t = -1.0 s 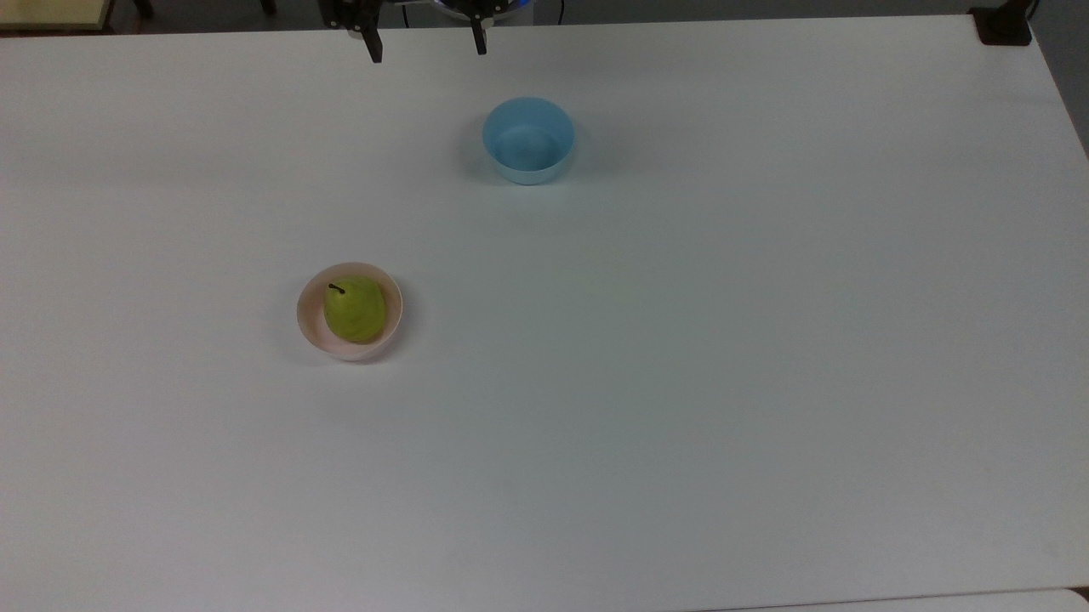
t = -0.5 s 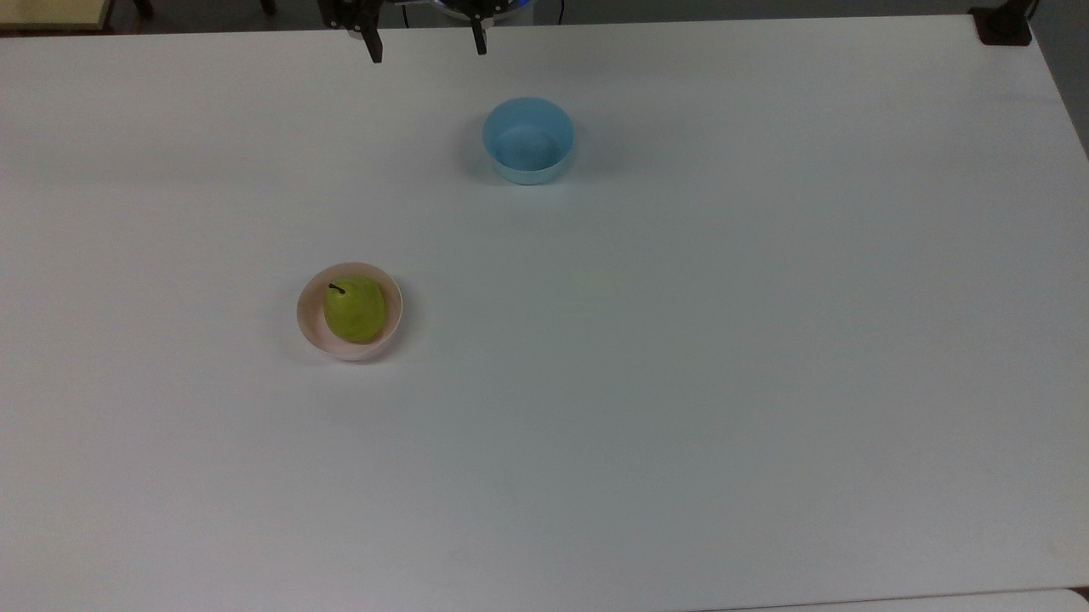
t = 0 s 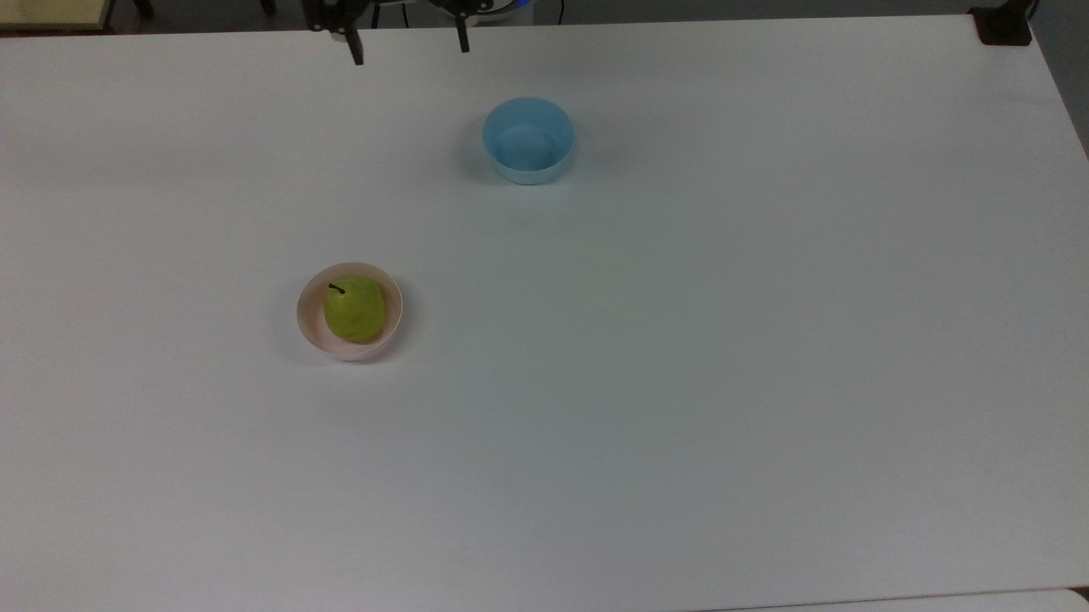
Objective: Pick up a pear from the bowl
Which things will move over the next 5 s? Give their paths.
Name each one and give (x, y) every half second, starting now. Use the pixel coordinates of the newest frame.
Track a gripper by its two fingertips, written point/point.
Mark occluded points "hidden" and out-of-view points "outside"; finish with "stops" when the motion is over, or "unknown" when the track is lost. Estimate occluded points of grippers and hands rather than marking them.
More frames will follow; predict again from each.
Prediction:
green pear: (356, 308) (356, 308) (356, 308) (356, 308) (355, 308) (352, 305) (349, 285) (344, 207) (310, 151) (198, 190) (156, 251)
gripper: (361, 60)/(456, 48) (277, 121)/(367, 106) (269, 247)/(353, 239) (295, 289)/(374, 285) (318, 310)/(379, 307) (325, 312)/(375, 309) (321, 290)/(373, 287) (311, 198)/(370, 194) (301, 137)/(363, 133) (153, 164)/(211, 158) (130, 275)/(183, 271)

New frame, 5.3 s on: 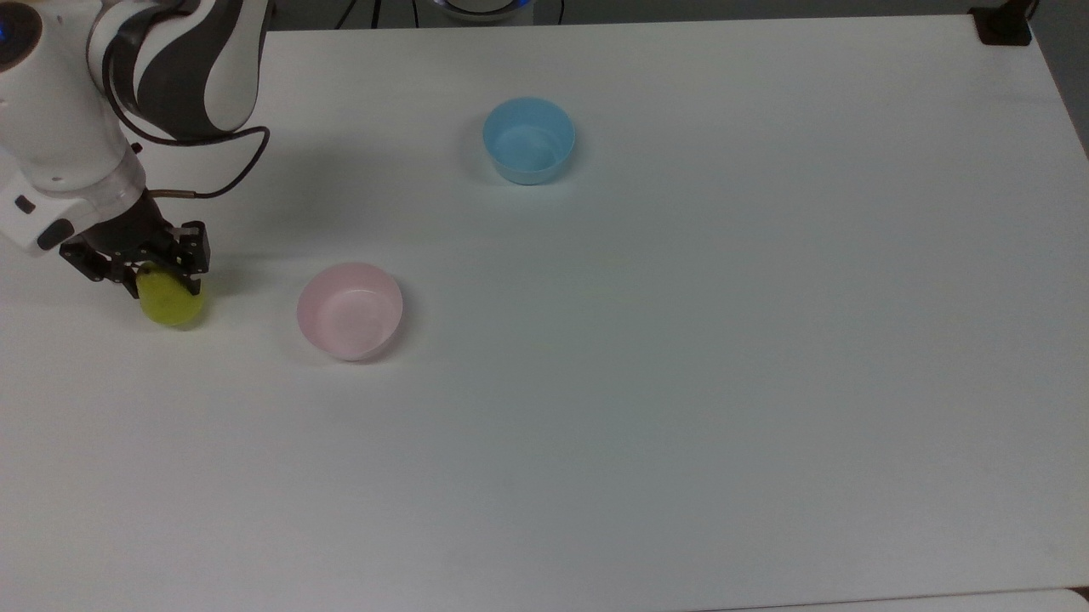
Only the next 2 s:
gripper: (143, 295)/(194, 292) (148, 302)/(200, 299) (110, 277)/(194, 272) (212, 126)/(307, 123) (378, 42)/(474, 36)

